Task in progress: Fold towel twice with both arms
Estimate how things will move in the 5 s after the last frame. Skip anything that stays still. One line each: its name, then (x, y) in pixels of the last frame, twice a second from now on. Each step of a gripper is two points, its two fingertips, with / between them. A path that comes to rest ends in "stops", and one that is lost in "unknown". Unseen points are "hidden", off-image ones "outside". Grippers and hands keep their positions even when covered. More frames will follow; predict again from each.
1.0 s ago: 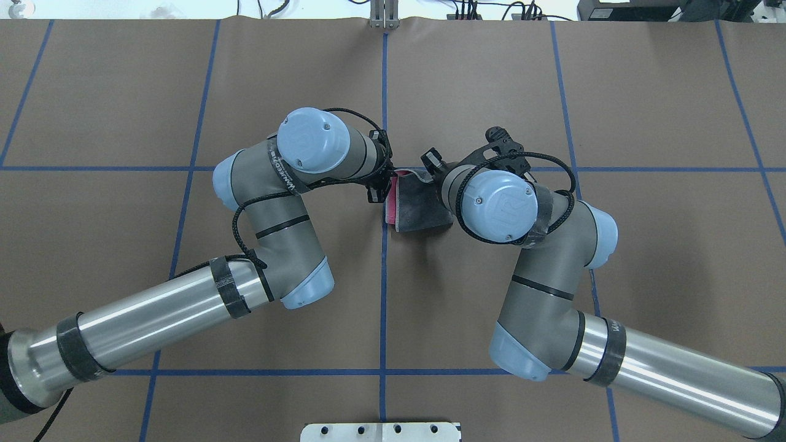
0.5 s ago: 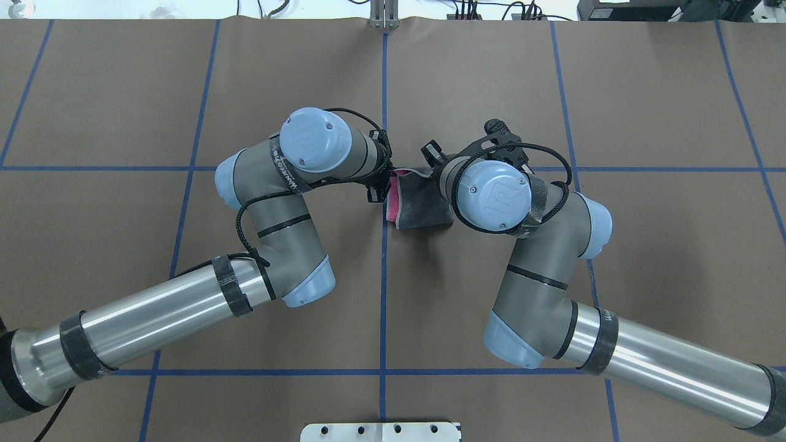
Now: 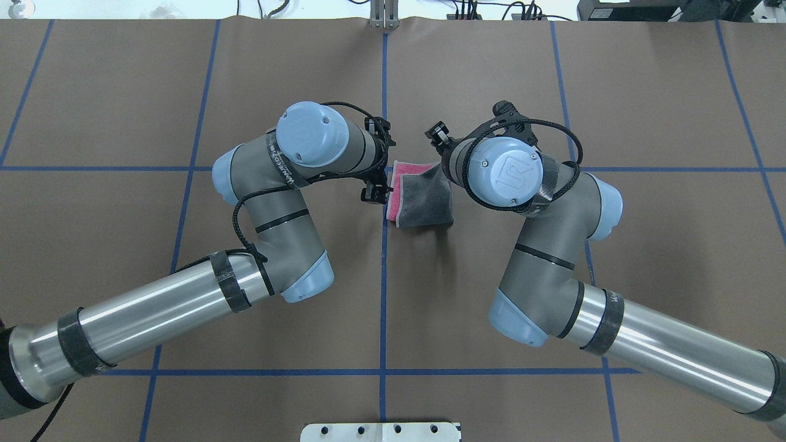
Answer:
robot's left gripper: (390, 186)/(392, 148) (387, 189)/(403, 145) (327, 202)/(371, 180) (226, 193)/(275, 197) (90, 154)/(138, 171) outside/(3, 163) outside outside outside stops
robot's right gripper: (437, 143)/(460, 172) (445, 153)/(482, 178) (505, 156)/(549, 162) (599, 134)/(642, 129) (719, 114)/(760, 103) outside outside outside stops

